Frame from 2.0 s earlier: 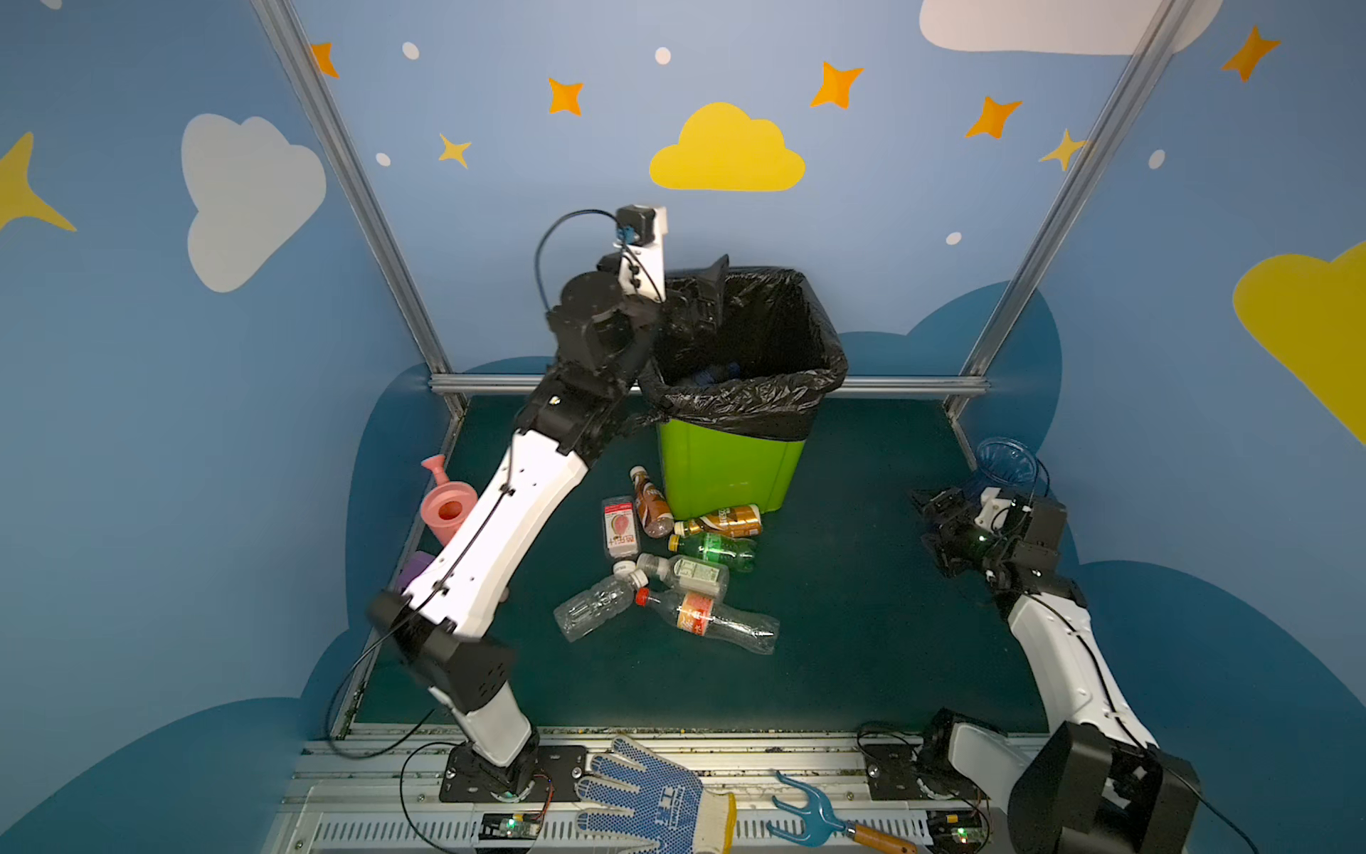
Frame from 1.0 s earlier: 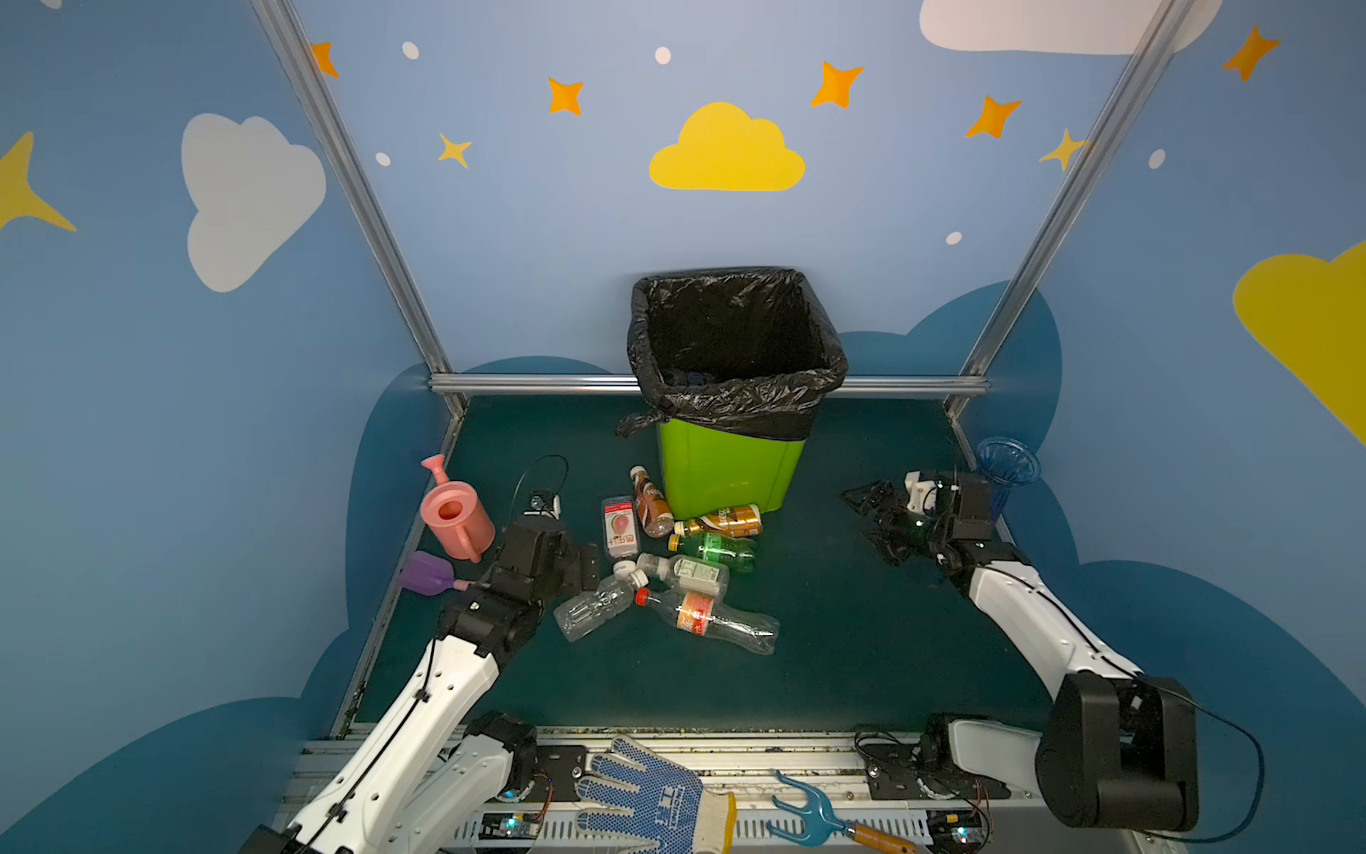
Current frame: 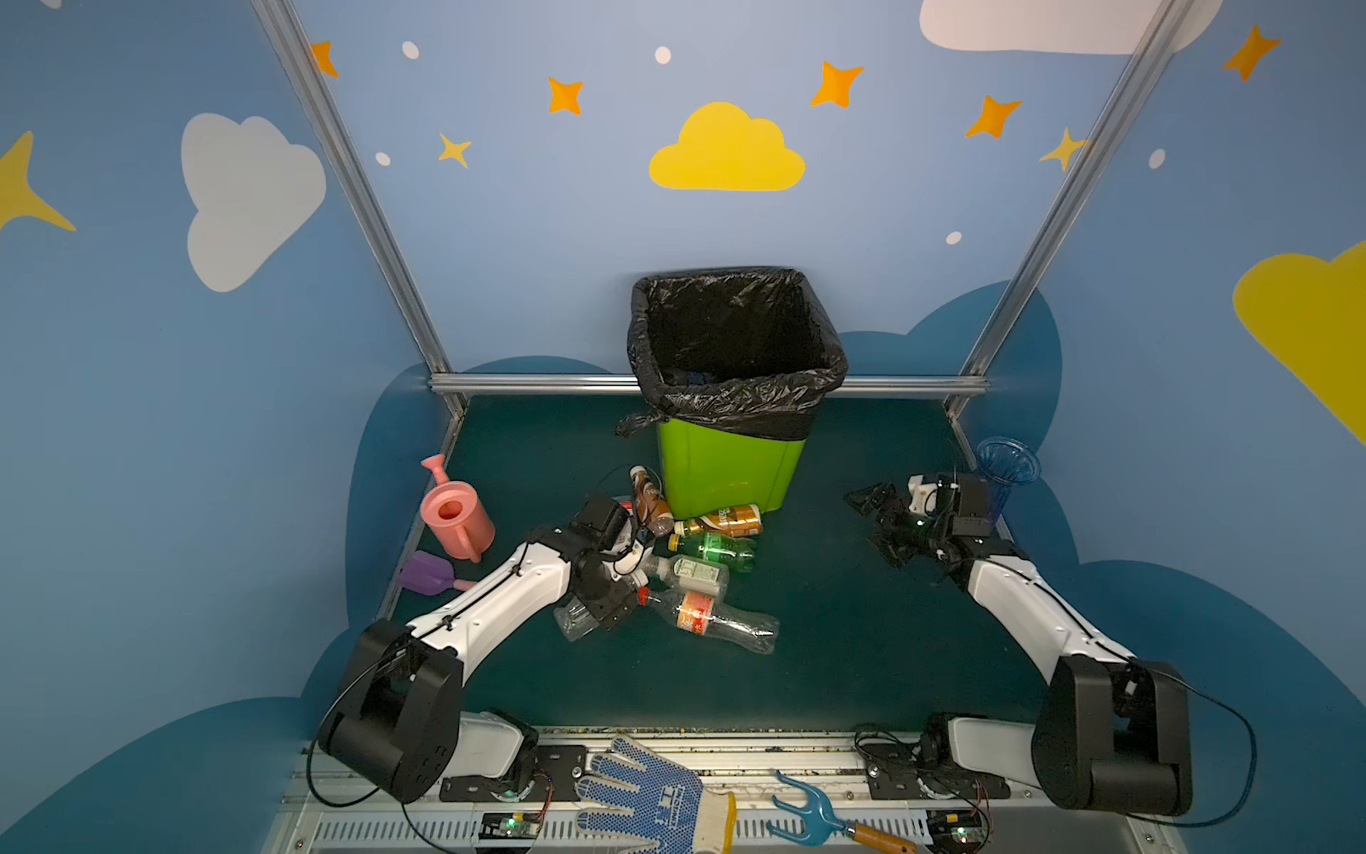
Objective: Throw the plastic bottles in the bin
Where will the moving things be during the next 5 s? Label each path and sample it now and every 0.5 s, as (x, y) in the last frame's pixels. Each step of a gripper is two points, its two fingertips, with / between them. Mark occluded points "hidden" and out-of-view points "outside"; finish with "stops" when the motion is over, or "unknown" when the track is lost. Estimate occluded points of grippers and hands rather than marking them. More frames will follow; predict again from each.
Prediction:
clear bottle with blue-white cap: (600, 604) (603, 607) (590, 555) (524, 394) (604, 255) (721, 333) (760, 359) stops
small bottle with red-white label: (621, 534) (621, 534) (621, 534) (621, 534) (621, 534) (621, 534) (621, 534) (621, 534) (621, 534) (619, 536) (585, 551)
left gripper: (595, 596)/(619, 623) (593, 597)/(616, 622) (576, 551)/(607, 571) (502, 405)/(555, 406) (546, 270)/(608, 254) (514, 349)/(576, 329) (551, 458)/(588, 464) (591, 508)/(615, 529) (608, 525)/(645, 523) (606, 536)/(640, 532) (572, 553)/(610, 542)

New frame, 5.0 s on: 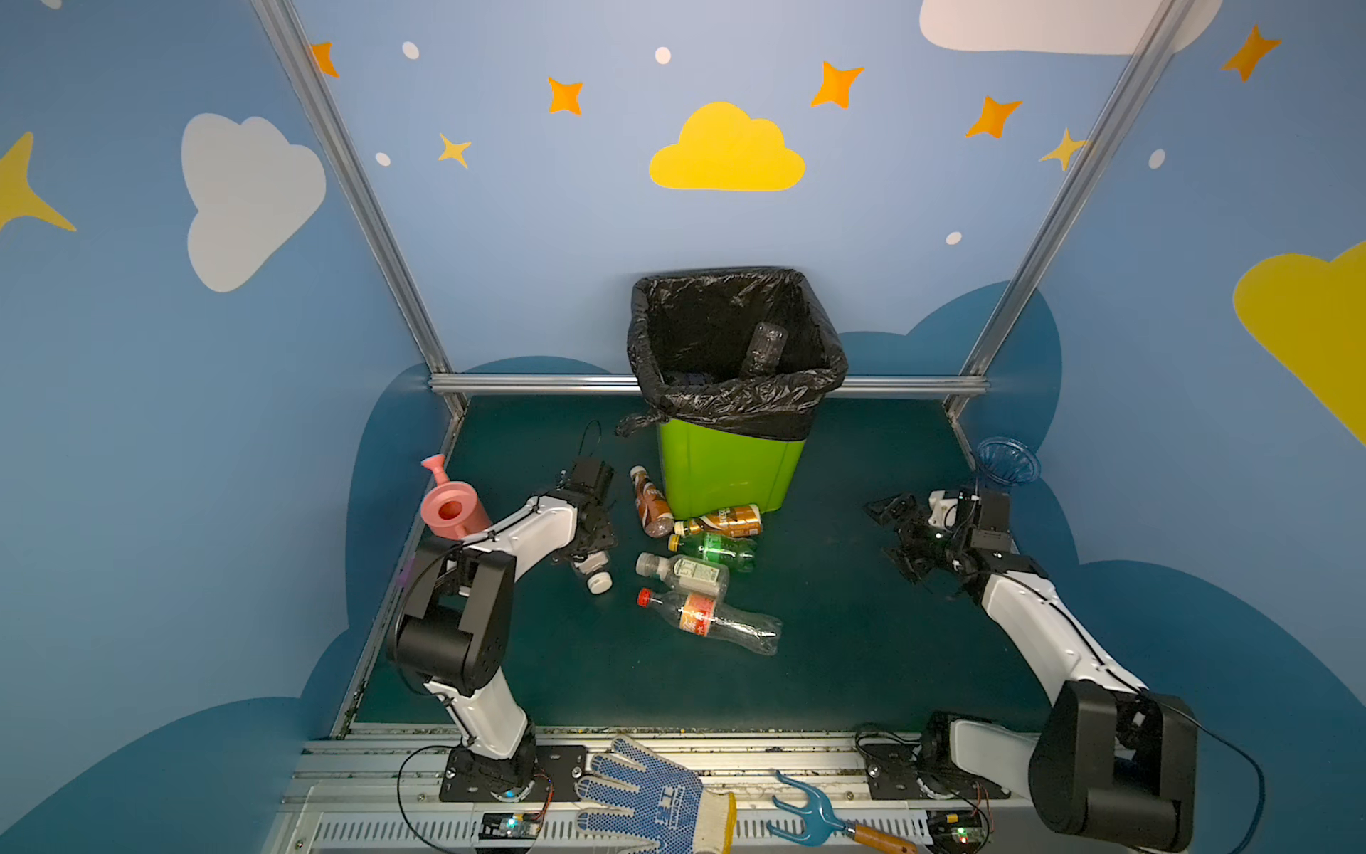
small bottle with red-white label: (585, 551) (585, 551) (563, 504) (549, 348) (687, 310) hidden hidden hidden hidden hidden hidden
large clear bottle with red cap: (713, 621) (713, 621) (713, 621) (713, 621) (713, 621) (713, 621) (713, 621) (713, 621) (711, 627) (709, 581) (705, 500)
left gripper: (572, 553)/(610, 542) (568, 555)/(610, 540) (543, 509)/(583, 491) (527, 357)/(569, 328) (637, 266)/(674, 246) (563, 367)/(601, 349) (536, 467)/(561, 488) (540, 488)/(563, 519) (539, 492)/(562, 522) (538, 497)/(562, 526) (539, 503)/(563, 530)
right gripper: (864, 508)/(903, 570) (864, 508)/(903, 570) (864, 508)/(903, 570) (867, 508)/(904, 570) (873, 507)/(908, 569) (867, 506)/(904, 566) (813, 509)/(814, 542) (729, 560)/(727, 589) (712, 599)/(698, 633) (716, 567)/(694, 608) (720, 490)/(697, 539)

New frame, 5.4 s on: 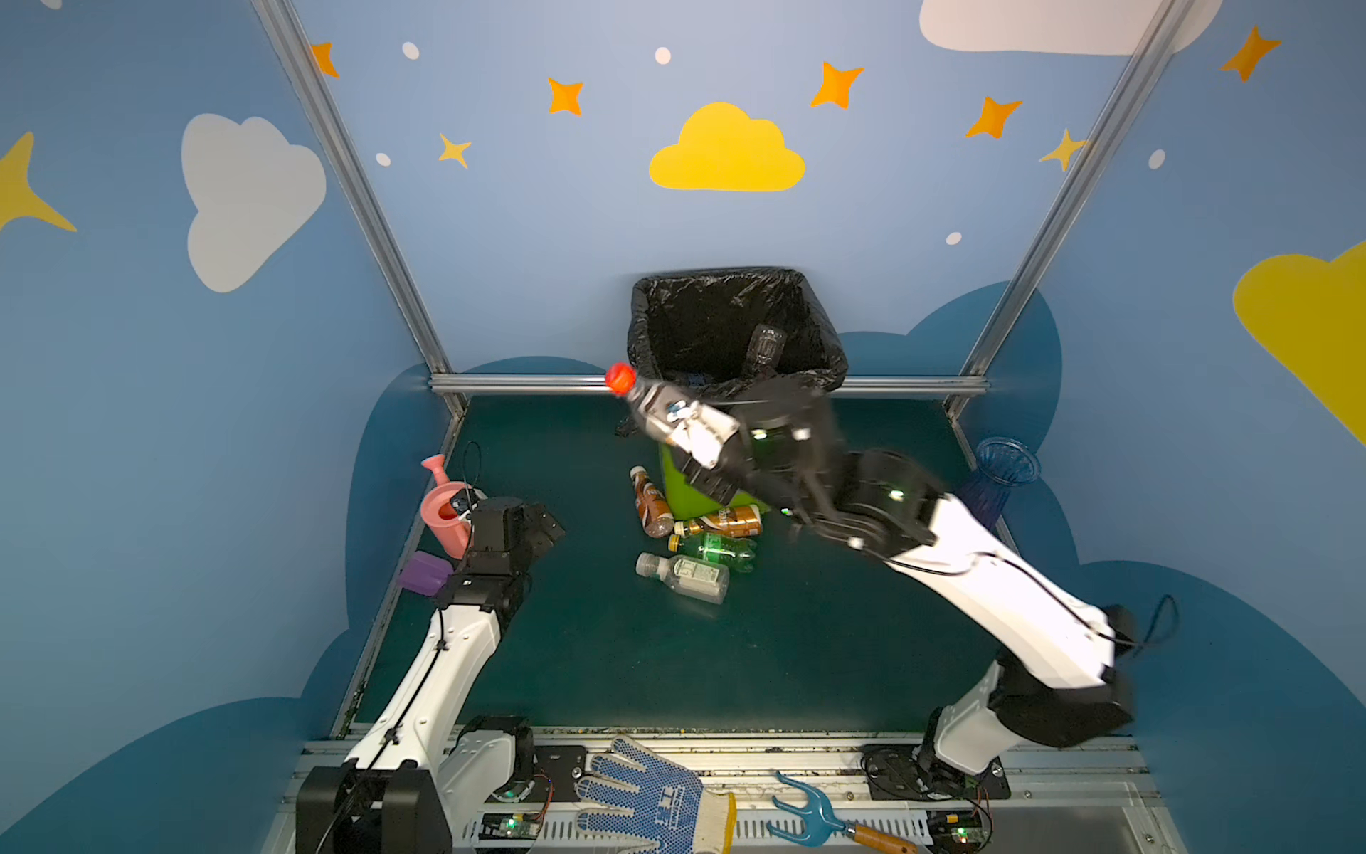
large clear bottle with red cap: (702, 436) (873, 196) (738, 348) (711, 378) stops
left gripper: (540, 508)/(563, 534) (561, 506)/(583, 536) (588, 517)/(604, 552) (640, 542)/(646, 581) (691, 569)/(686, 609) (706, 581)/(696, 619) (703, 582)/(696, 618) (700, 583)/(696, 617) (700, 587)/(699, 623) (696, 586)/(696, 618) (690, 561)/(694, 594)
right gripper: (724, 429)/(700, 485) (896, 222)/(834, 209) (813, 263)/(813, 311) (847, 361)/(857, 407) (899, 460)/(911, 497) (901, 498)/(935, 558) (901, 499)/(936, 560) (901, 500)/(937, 562) (901, 500)/(937, 562) (905, 500)/(940, 562) (912, 500)/(943, 563)

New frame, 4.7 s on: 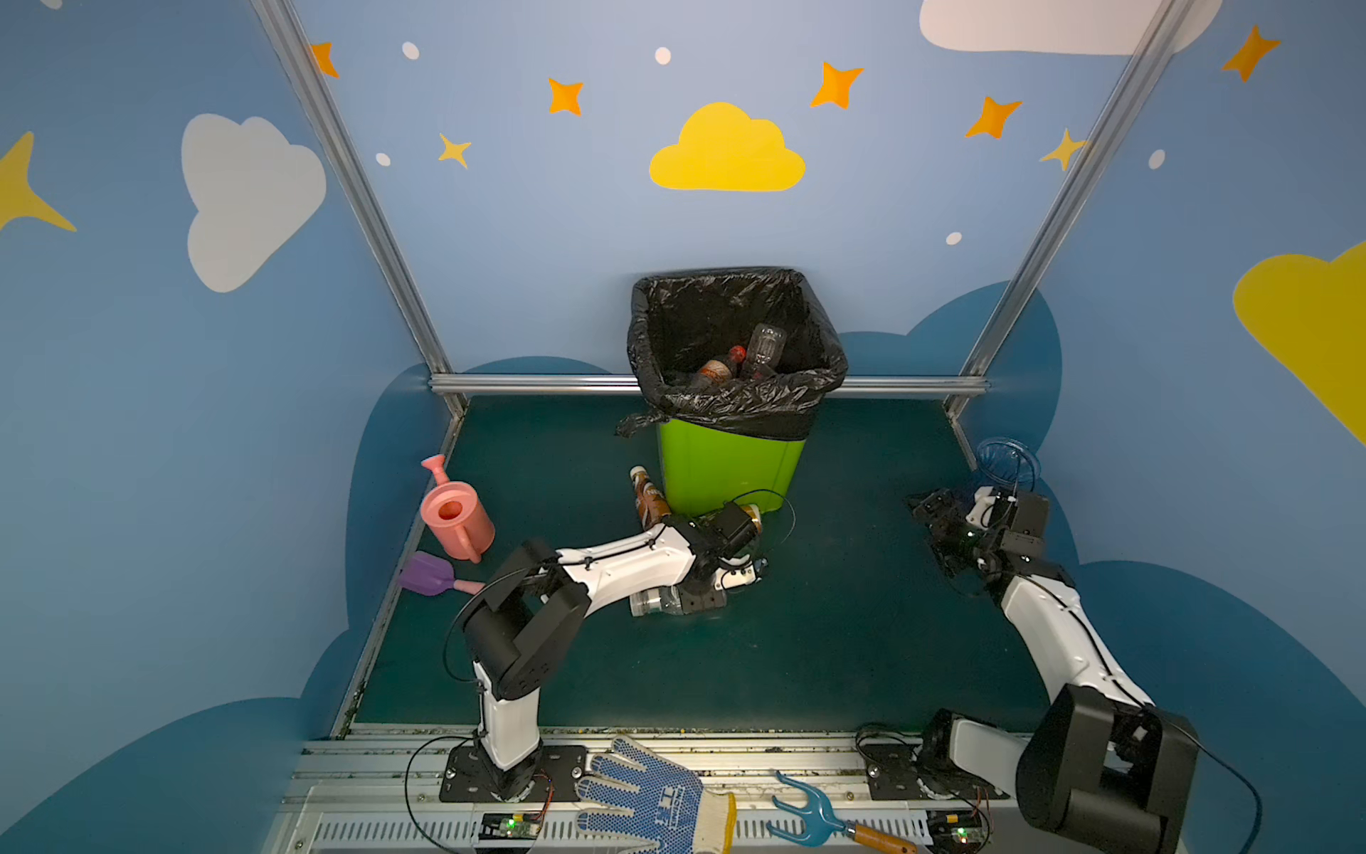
clear bottle with white label: (677, 600) (654, 524) (574, 319) (675, 228) (680, 341) (682, 375) stops
green bottle with yellow cap: (715, 551) (715, 551) (715, 551) (715, 551) (715, 551) (715, 551) (715, 551) (715, 554) (709, 570) (702, 587) (696, 598)
left gripper: (694, 585)/(694, 615) (657, 513)/(673, 538) (551, 325)/(611, 312) (631, 226)/(686, 209) (539, 289)/(618, 282) (530, 468)/(570, 451) (537, 535)/(562, 551) (546, 538)/(568, 568) stops
right gripper: (907, 500)/(941, 562) (913, 500)/(943, 564) (915, 498)/(944, 562) (916, 493)/(945, 557) (897, 493)/(932, 555) (812, 504)/(852, 549) (763, 511)/(785, 547) (727, 519)/(737, 552) (702, 537)/(710, 569) (700, 566)/(685, 594) (696, 585)/(677, 617)

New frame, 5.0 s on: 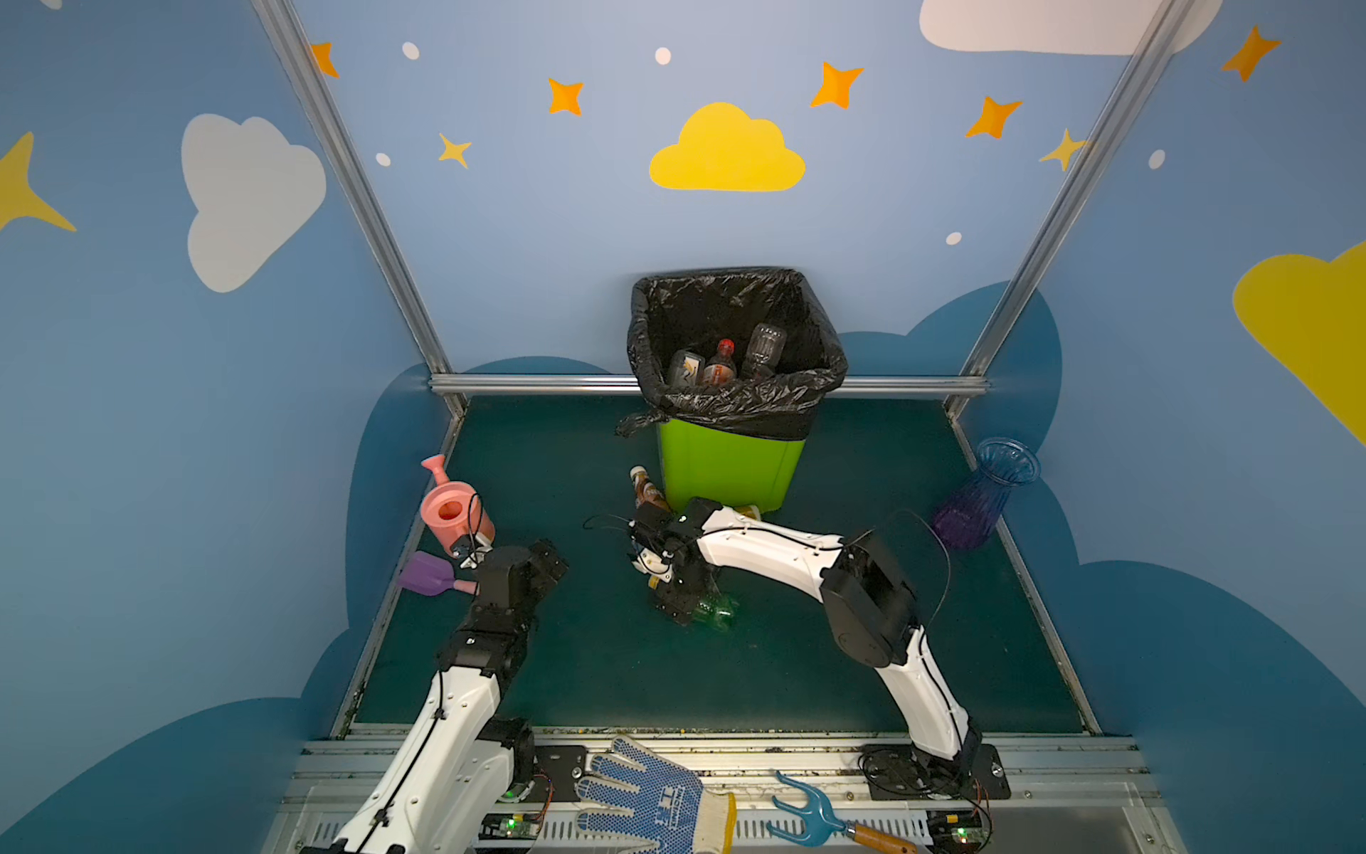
green bottle with yellow cap: (696, 598) (694, 598) (681, 408) (779, 222) (741, 325) stops
brown coffee bottle: (651, 504) (651, 504) (651, 504) (651, 504) (651, 504) (651, 504) (651, 504) (645, 502) (630, 491) (519, 316) (660, 235)
left gripper: (544, 540)/(566, 570) (544, 542)/(566, 570) (551, 547)/(574, 574) (576, 519)/(595, 547) (593, 508)/(610, 536) (615, 476)/(632, 506) (642, 476)/(657, 506) (633, 506)/(659, 508) (617, 507)/(648, 503) (514, 359)/(557, 339) (645, 288)/(681, 280)
right gripper: (696, 585)/(677, 617) (698, 585)/(681, 613) (709, 418)/(683, 448) (803, 235)/(749, 226) (781, 286)/(798, 344) (845, 382)/(850, 418) (913, 461)/(907, 497) (923, 474)/(917, 507) stops

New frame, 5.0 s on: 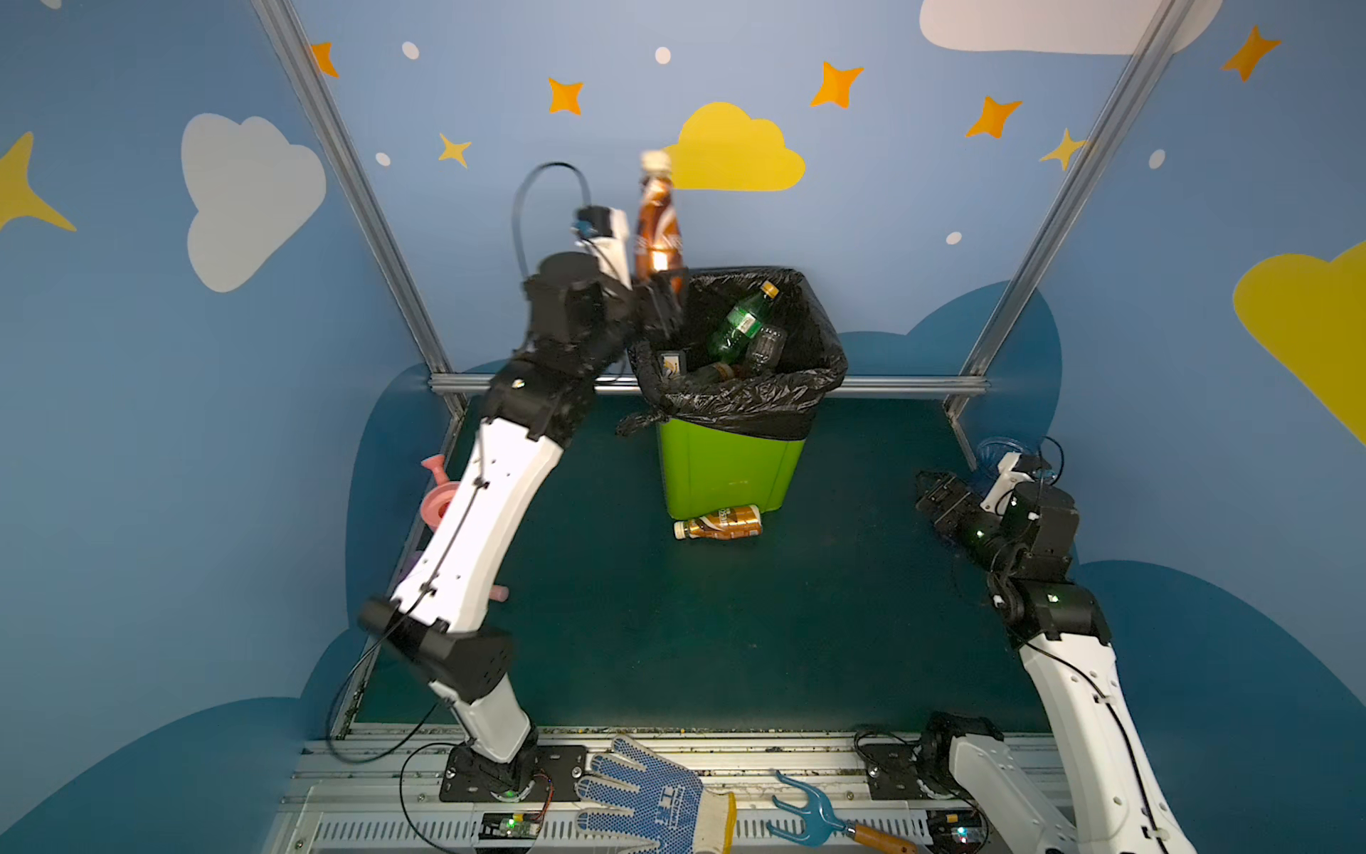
green bottle with yellow cap: (741, 325) (732, 352) (753, 359) stops
bottle with gold-orange label: (721, 523) (721, 523) (721, 523) (721, 523) (721, 523) (721, 523) (723, 527) (738, 546) (742, 561) stops
left gripper: (645, 288)/(681, 280) (630, 367)/(645, 316) (566, 476)/(589, 450) (559, 517)/(585, 497) (561, 521)/(581, 506) (557, 521)/(576, 506) (557, 521)/(576, 506) (557, 523)/(577, 508) stops
right gripper: (920, 472)/(918, 508) (916, 470)/(913, 504) (834, 521)/(875, 585) (781, 508)/(796, 574) (745, 506)/(766, 562) (747, 510)/(758, 559) (747, 512)/(763, 563) (771, 538)/(788, 594) (760, 537)/(784, 586) (749, 541)/(772, 579) (760, 538)/(781, 572)

